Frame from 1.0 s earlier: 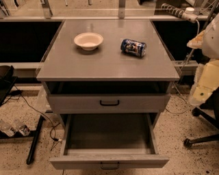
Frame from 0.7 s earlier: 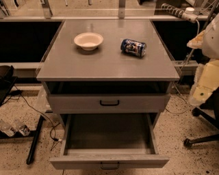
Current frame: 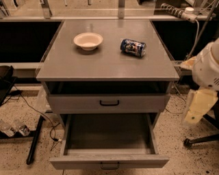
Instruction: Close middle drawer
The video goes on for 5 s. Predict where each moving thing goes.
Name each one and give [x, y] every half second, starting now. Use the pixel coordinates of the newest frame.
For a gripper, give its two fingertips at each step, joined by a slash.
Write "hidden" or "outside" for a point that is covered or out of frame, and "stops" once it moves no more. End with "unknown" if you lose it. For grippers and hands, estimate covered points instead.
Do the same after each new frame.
robot gripper with yellow fingers: [180, 65]/[186, 124] [171, 92]/[174, 142] [161, 121]/[161, 147] [159, 131]/[160, 142] [156, 138]/[157, 144] [150, 150]/[151, 153] [147, 160]/[147, 163] [143, 161]/[143, 164] [140, 163]/[141, 165] [137, 164]/[138, 166] [137, 164]/[137, 166]

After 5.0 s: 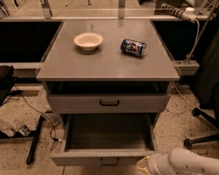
gray middle drawer with black handle: [109, 138] [109, 138] [109, 137] [109, 136] [109, 130] [109, 123] [109, 121] [109, 120] stops
robot gripper with yellow fingers: [137, 164]/[137, 166] [137, 164]/[137, 167] [137, 164]/[137, 167] [139, 156]/[134, 174] [139, 144]/[131, 172] [137, 131]/[127, 166] [133, 129]/[125, 154] [130, 131]/[126, 143] [129, 130]/[129, 132] [130, 126]/[130, 128] [132, 127]/[132, 130]

